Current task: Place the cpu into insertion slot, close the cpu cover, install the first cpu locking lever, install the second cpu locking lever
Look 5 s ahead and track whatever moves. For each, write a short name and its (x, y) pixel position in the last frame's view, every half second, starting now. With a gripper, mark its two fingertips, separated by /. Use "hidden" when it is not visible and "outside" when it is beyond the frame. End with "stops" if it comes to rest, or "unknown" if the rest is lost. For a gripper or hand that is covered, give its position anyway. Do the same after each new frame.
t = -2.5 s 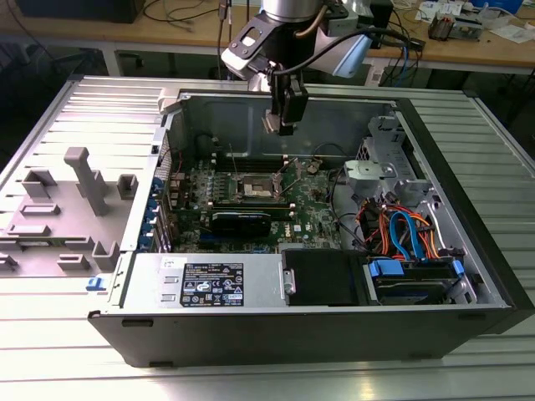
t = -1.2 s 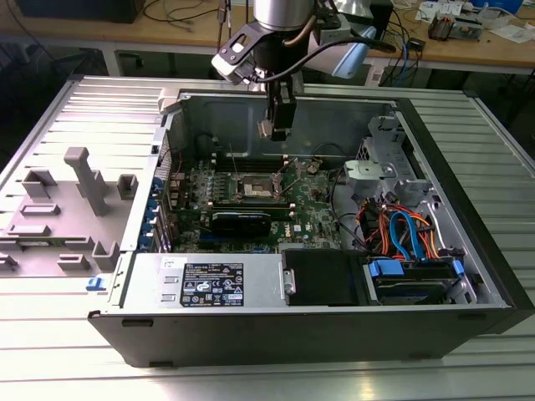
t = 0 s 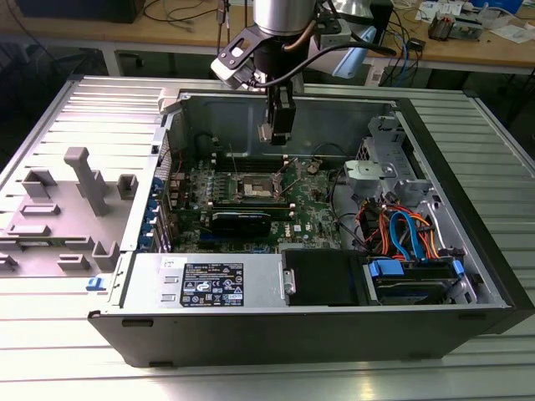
square silver CPU: (270, 133) (270, 133) (269, 133) (267, 134) (266, 137) (266, 139) (266, 140) (265, 145) (265, 149) (264, 153) (264, 157)
gripper: (278, 143)/(274, 126) (278, 143)/(274, 126) (278, 143)/(274, 126) (272, 144)/(270, 127) (270, 146)/(269, 129) (269, 149)/(268, 132) (269, 150)/(268, 133) (269, 154)/(268, 137) (269, 159)/(268, 142) (268, 163)/(267, 146) (268, 168)/(267, 151)

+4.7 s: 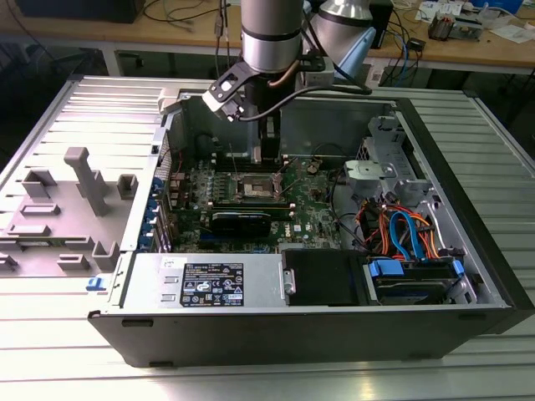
square silver CPU: (264, 155) (264, 158) (263, 162) (263, 162) (263, 162) (263, 164) (262, 167) stops
gripper: (268, 165)/(267, 148) (268, 171)/(266, 154) (268, 172)/(265, 155) (268, 172)/(265, 155) (268, 173)/(265, 156) (267, 175)/(265, 157) (265, 178)/(264, 161) stops

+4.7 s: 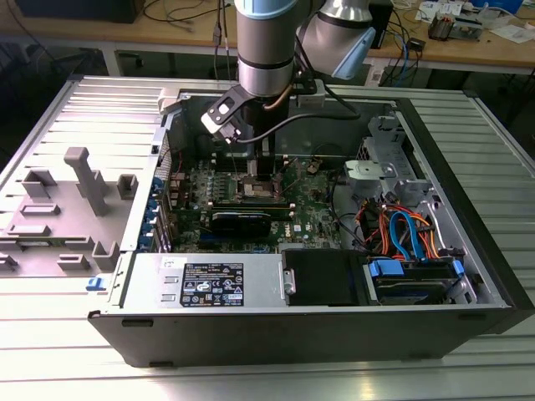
square silver CPU: (261, 168) (261, 170) (261, 174) (260, 177) (259, 180) (258, 183) stops
gripper: (264, 179)/(263, 162) (264, 180)/(263, 163) (263, 185)/(262, 168) (263, 188)/(262, 171) (261, 191)/(260, 174) (261, 193)/(260, 176) stops

